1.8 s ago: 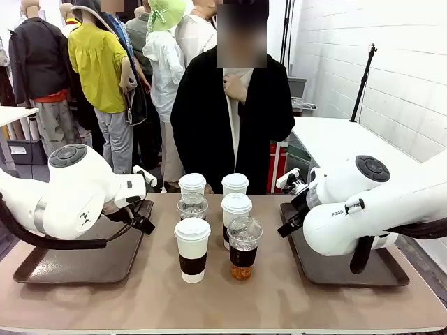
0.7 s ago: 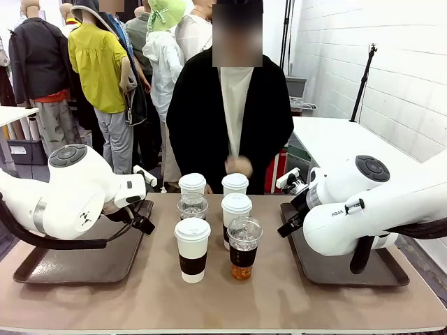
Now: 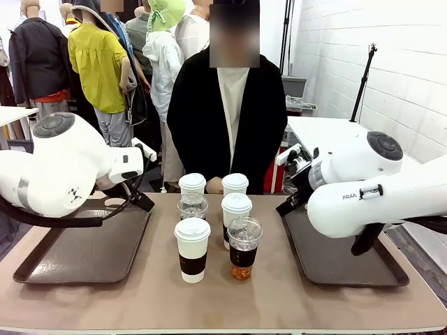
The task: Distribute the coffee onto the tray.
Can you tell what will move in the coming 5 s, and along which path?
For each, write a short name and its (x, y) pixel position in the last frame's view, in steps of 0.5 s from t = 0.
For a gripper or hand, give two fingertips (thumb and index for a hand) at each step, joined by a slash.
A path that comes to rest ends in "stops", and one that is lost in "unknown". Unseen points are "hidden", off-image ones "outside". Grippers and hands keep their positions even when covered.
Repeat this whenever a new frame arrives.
hand on the left: (226, 186)/(223, 193) (225, 187)/(222, 195) (224, 188)/(221, 196) (227, 188)/(223, 196) (226, 189)/(223, 196) (219, 191)/(215, 198) (212, 194)/(208, 200) outside outside outside outside
hand on the right: outside outside outside outside (243, 188)/(245, 195) (245, 189)/(246, 196) (246, 190)/(248, 197) (249, 185)/(252, 192) (252, 177)/(257, 185) (239, 179)/(247, 191) (235, 184)/(246, 195)
robot's left gripper: (155, 213)/(133, 198) (152, 194)/(128, 178) (151, 197)/(134, 179) (150, 197)/(140, 179) (149, 189)/(139, 178) stops
robot's right gripper: (298, 196)/(278, 210) (303, 179)/(281, 193) (301, 181)/(282, 193) (300, 179)/(283, 189) (299, 176)/(285, 182) stops

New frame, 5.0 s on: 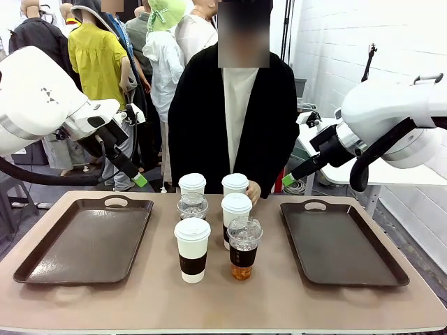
white lidded paper cup: (235, 199) (232, 178) (229, 157) (223, 147) (200, 148) (160, 161) (116, 181) (89, 195) (87, 198) stops
hand on the left: outside outside (222, 142)/(223, 155) (218, 140)/(221, 153) (193, 142)/(198, 155) (159, 154)/(157, 165) (125, 172)/(112, 180) (103, 189)/(80, 192) (107, 194)/(83, 190) outside outside
hand on the right: (235, 184)/(246, 195) (235, 167)/(238, 177) (234, 149)/(230, 159) (232, 139)/(228, 153) (244, 163)/(246, 172) outside outside outside outside outside outside
robot's right gripper: (299, 176)/(284, 182) (299, 176)/(284, 182) (299, 176)/(284, 182) (298, 176)/(289, 185) (295, 190)/(297, 205) (299, 196)/(303, 213) (298, 198)/(302, 215) (295, 211)/(300, 231) (288, 226)/(294, 247) (284, 229)/(290, 249) (283, 231)/(289, 250)

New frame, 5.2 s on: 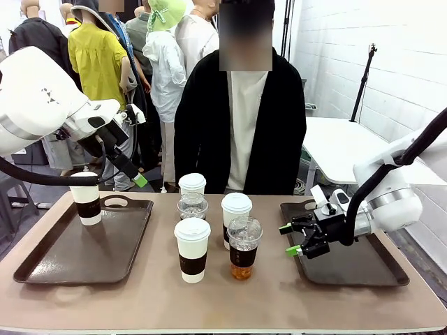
white lidded paper cup: (193, 199) (193, 199) (193, 199) (193, 199) (193, 199) (193, 199) (192, 196) (192, 191) (169, 185) (130, 177) (103, 177)
clear iced coffee cup: (243, 248) (243, 248) (243, 248) (243, 248) (243, 248) (243, 248) (242, 247) (241, 247) (245, 243) (252, 237) (273, 219)
hand on the left: outside outside outside outside (193, 173)/(181, 182) (202, 174)/(174, 187) (203, 172)/(175, 184) (199, 168)/(181, 175) (177, 163)/(159, 167) (143, 159)/(120, 159) (117, 163)/(90, 157)
robot's right gripper: (280, 234)/(286, 252) (269, 240)/(275, 259) (260, 242)/(267, 262) (256, 239)/(262, 258) (251, 241)/(257, 260) (245, 242)/(252, 261) (239, 243)/(247, 261) (238, 243)/(245, 261) (235, 247)/(240, 259) (238, 246)/(243, 256) (271, 218)/(276, 229)

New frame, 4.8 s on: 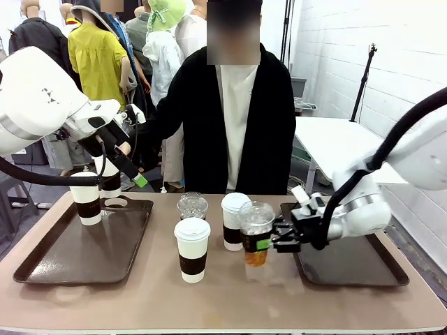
white lidded paper cup: (87, 198) (86, 198) (84, 199) (81, 203) stops
white lidded paper cup: (108, 173) (95, 184) (94, 188) stops
clear iced coffee cup: (256, 233) (298, 198) (304, 196) (305, 197) (308, 193) (312, 191) (311, 193) (311, 195) (310, 197) stops
hand on the left: (122, 156)/(96, 154) (110, 174)/(80, 162) (108, 176)/(79, 165) (106, 178)/(76, 169) (107, 177)/(76, 170) (133, 165)/(114, 158) (173, 181)/(161, 180) (206, 193)/(198, 197) (206, 193)/(197, 197) (208, 189)/(201, 194) (212, 183)/(209, 190)
robot's right gripper: (255, 232)/(259, 243) (293, 200)/(297, 210) (301, 197)/(303, 208) (301, 198)/(303, 209) (304, 194)/(306, 204) (307, 192)/(310, 201) (308, 194)/(310, 202) (306, 197)/(308, 206) (306, 198)/(308, 207) (307, 200)/(308, 208) (306, 202)/(307, 210)

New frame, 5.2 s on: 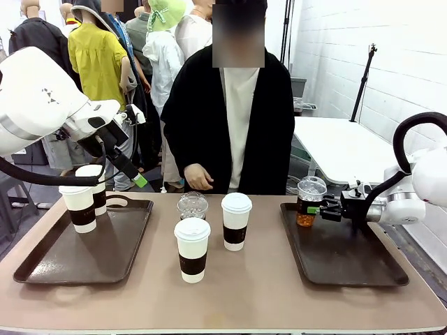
white lidded paper cup: (236, 221) (236, 221) (236, 221) (242, 215) (227, 187) (170, 175) (125, 190) (92, 215) (80, 223) stops
hand on the left: (213, 181)/(212, 188) (222, 191)/(218, 204) (231, 202)/(224, 220) (244, 202)/(237, 223) (228, 179)/(227, 193) (175, 167)/(162, 179) (140, 184)/(111, 193) (108, 214)/(77, 214) (108, 218)/(80, 217) (170, 190)/(165, 196) (207, 179)/(205, 183)
robot's right gripper: (306, 203)/(307, 210) (308, 201)/(310, 211) (314, 200)/(316, 211) (327, 200)/(329, 211) (330, 202)/(332, 212) (330, 202)/(332, 212) (331, 202)/(332, 212) (328, 210)/(330, 222) (320, 221)/(324, 236) (305, 230)/(310, 246) (302, 233)/(307, 249)

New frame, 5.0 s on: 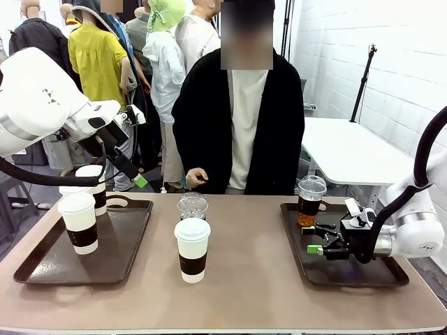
white lidded paper cup: (192, 249) (192, 249) (192, 249) (192, 249) (192, 249) (192, 249) (192, 249) (192, 249) (192, 249) (196, 246) (205, 228)
hand on the left: (207, 179)/(205, 183) (208, 184)/(204, 189) (212, 184)/(208, 191) (200, 193)/(192, 199) (183, 195)/(177, 201) (182, 195)/(176, 201) (180, 194)/(174, 200) (178, 192)/(173, 199) (177, 191)/(172, 198) (177, 191)/(172, 197) (179, 188)/(172, 194)
hand on the right: outside outside outside outside (253, 195)/(262, 199) (251, 157)/(254, 164) (229, 178)/(231, 190) (207, 200)/(208, 217) (188, 218)/(189, 239) (191, 214)/(194, 237) (199, 191)/(205, 215)
robot's right gripper: (302, 233)/(307, 249) (302, 232)/(307, 248) (290, 233)/(292, 248) (275, 237)/(278, 253) (257, 240)/(259, 256) (244, 241)/(245, 257) (236, 241)/(237, 257) (225, 241)/(226, 256) (233, 239)/(233, 254) (252, 237)/(252, 252) (256, 236)/(256, 252)

